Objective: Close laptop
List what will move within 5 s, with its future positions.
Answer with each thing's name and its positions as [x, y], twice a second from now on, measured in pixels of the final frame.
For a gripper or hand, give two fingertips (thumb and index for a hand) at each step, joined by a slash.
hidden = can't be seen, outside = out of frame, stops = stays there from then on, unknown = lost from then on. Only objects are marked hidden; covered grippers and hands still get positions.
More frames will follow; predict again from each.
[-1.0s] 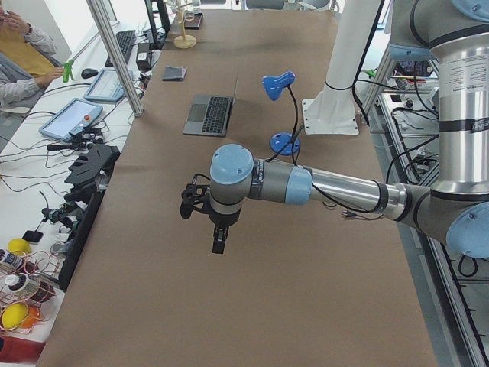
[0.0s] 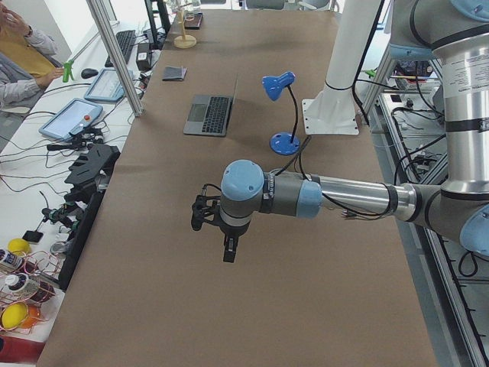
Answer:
left gripper: [228, 262]/[229, 260] [228, 251]/[229, 248] [227, 239]/[228, 237] [229, 210]/[230, 208] [235, 159]/[235, 158] [238, 135]/[239, 134] [242, 122]/[242, 121] [244, 110]/[245, 109] [242, 107]/[242, 106] [235, 103]/[236, 101] [224, 105]/[225, 104]
right gripper: outside outside outside [244, 24]/[244, 23] [250, 49]/[250, 48] [253, 61]/[253, 60] [253, 68]/[253, 66] [253, 73]/[253, 72] [250, 71]/[250, 70] [243, 69]/[243, 68] [229, 72]/[229, 70]
hand on the right: [7, 10]/[2, 11] [9, 11]/[3, 14] [10, 12]/[4, 16] [17, 16]/[12, 21] [29, 24]/[28, 29] [26, 24]/[24, 28] [16, 20]/[13, 23] [7, 16]/[3, 19] [4, 13]/[0, 17] [3, 14]/[0, 17] [25, 35]/[25, 39]

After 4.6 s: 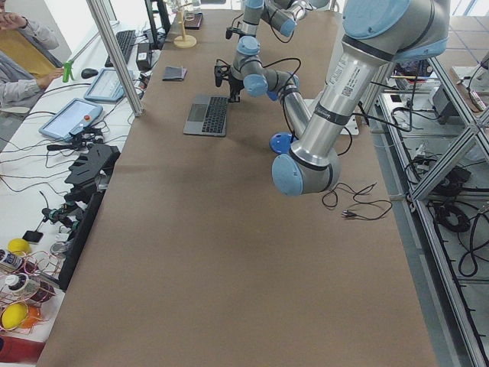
left gripper: [234, 102]/[235, 101] [223, 106]/[223, 104] [212, 109]/[212, 107] [207, 112]/[207, 111] [201, 116]/[202, 114] [199, 120]/[200, 119] [215, 134]/[215, 132] [229, 199]/[231, 197] [240, 247]/[242, 245] [242, 251]/[243, 248] [244, 254]/[245, 252]
right gripper: [241, 69]/[241, 67] [227, 72]/[227, 71] [212, 76]/[212, 74] [208, 79]/[208, 77] [204, 82]/[204, 81] [202, 79]/[202, 78] [208, 39]/[208, 37] outside outside outside outside
hand on the right: [3, 14]/[0, 18] [28, 39]/[29, 42] [53, 63]/[57, 67] [54, 65]/[59, 69] stops

